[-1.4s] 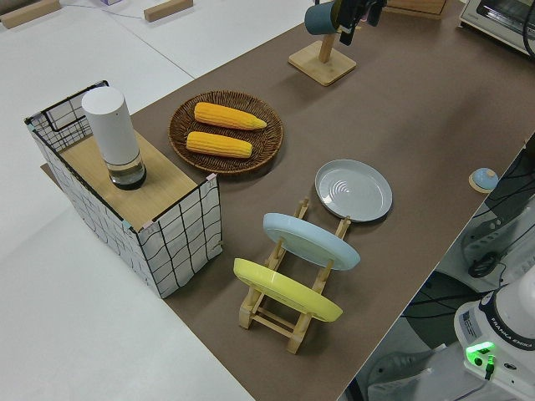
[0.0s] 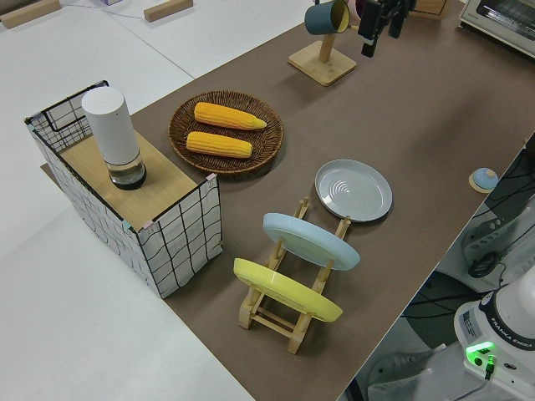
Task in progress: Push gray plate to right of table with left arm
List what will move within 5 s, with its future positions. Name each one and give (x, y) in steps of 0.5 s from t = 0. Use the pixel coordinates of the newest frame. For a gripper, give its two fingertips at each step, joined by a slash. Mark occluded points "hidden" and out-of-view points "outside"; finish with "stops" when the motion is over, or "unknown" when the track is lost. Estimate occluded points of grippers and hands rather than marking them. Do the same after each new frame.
gray plate: (354, 190) (354, 190) (354, 190) (354, 190) (354, 190) (353, 191) (353, 191) (352, 191) (351, 191) (353, 185) (367, 165)
black robot gripper: (367, 55)/(394, 36) (346, 97)/(375, 78) (328, 137)/(359, 119) (326, 165)/(356, 146) (324, 193)/(353, 172) (324, 204)/(351, 183) (325, 209)/(349, 188) (326, 214)/(348, 194) (328, 215)/(340, 203) (331, 208)/(337, 201) (349, 187)/(353, 181)

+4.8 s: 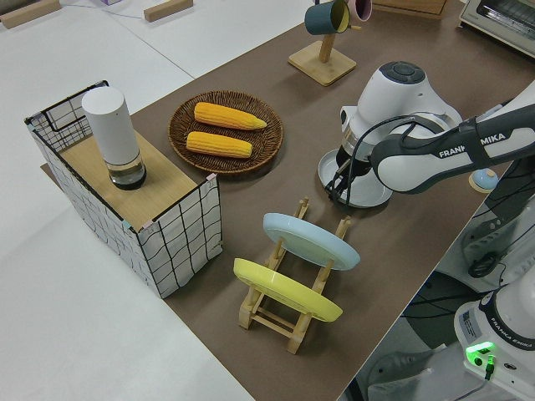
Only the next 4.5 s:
gray plate: (355, 177) (385, 147) (415, 117) (432, 97) (440, 88) stops
black robot gripper: (334, 199)/(339, 193) (371, 169)/(375, 164) (409, 140)/(412, 135) (431, 120)/(434, 115) (440, 110)/(443, 104) (437, 110)/(444, 98) (433, 102)/(442, 87) (424, 83)/(436, 67) (397, 63)/(415, 46) (375, 48)/(399, 28)

